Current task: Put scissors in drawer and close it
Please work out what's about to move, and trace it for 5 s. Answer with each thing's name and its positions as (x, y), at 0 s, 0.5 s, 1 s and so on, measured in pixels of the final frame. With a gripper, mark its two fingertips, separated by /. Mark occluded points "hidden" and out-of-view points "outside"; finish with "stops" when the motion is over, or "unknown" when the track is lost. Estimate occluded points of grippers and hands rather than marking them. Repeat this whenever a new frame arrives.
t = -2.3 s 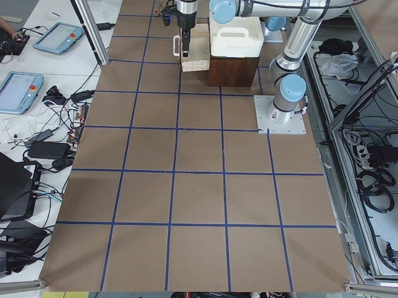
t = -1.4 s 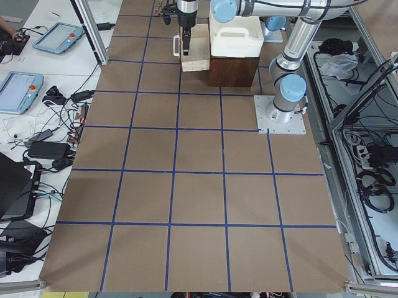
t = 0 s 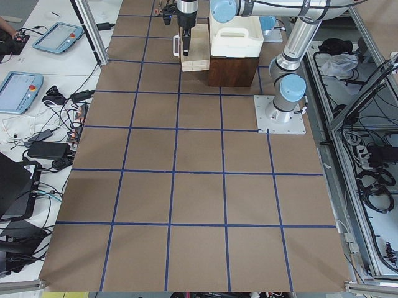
robot's right gripper: outside (170, 2)/outside (164, 5)/outside (162, 4)/(150, 0) (165, 8)/(154, 6) (166, 8)/(156, 7) (164, 8)/(159, 8) (163, 7)/(159, 6) outside outside outside

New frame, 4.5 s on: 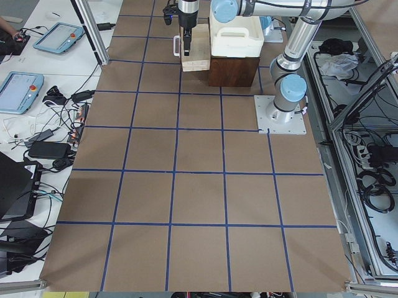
orange-handled scissors: hidden hidden hidden hidden hidden (192, 44) (192, 46) (193, 49) (193, 52) stops
robot's left gripper: (186, 56)/(187, 44) (186, 56)/(186, 44) (186, 56)/(186, 44) (186, 56)/(186, 44) (186, 56)/(186, 44) (186, 56)/(186, 44) (186, 56)/(186, 44) (186, 56)/(186, 44) (187, 56)/(187, 43) (183, 58)/(183, 45) (174, 59)/(175, 47)
robot's right gripper: outside outside outside (191, 19)/(185, 19) (194, 34)/(188, 35) (193, 40)/(188, 41) (194, 44)/(189, 45) (197, 45)/(187, 46) (195, 32)/(179, 31) (186, 3)/outside outside

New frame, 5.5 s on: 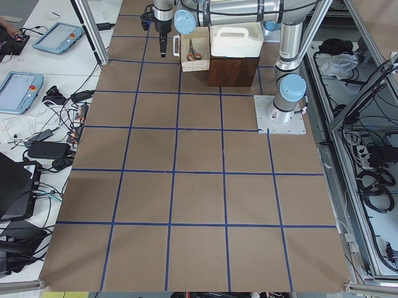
orange-handled scissors: (193, 53) (193, 53) (193, 53) (194, 53) (194, 52) (195, 52) (199, 52) (203, 52) hidden hidden hidden
wooden drawer with white handle: (195, 48) (195, 48) (195, 48) (196, 48) (197, 48) (198, 48) (203, 48) (207, 48) (210, 47) (214, 47) (218, 47)
robot's left gripper: (164, 57)/(164, 46) (161, 61)/(161, 50) (165, 63)/(164, 53) (169, 63)/(168, 54) (174, 64)/(172, 54) (177, 61)/(175, 52) (182, 61)/(180, 52) (187, 60)/(185, 51) (191, 60)/(189, 51) (194, 60)/(192, 52) (198, 59)/(196, 51)

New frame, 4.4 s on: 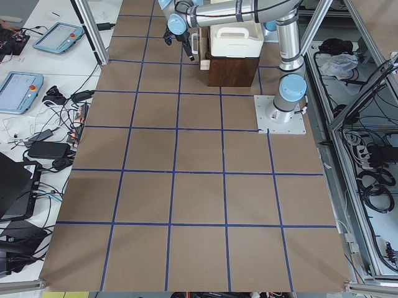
wooden drawer with white handle: (213, 47) (217, 47) (220, 47) stops
robot's left gripper: (193, 60)/(191, 52) (197, 59)/(195, 51) (201, 60)/(199, 52) (203, 61)/(201, 53) (203, 61)/(202, 53) (203, 60)/(202, 53) (193, 55)/(191, 46) (173, 51)/(173, 39) (166, 53)/(167, 41) (166, 58)/(167, 45) (169, 62)/(170, 48)

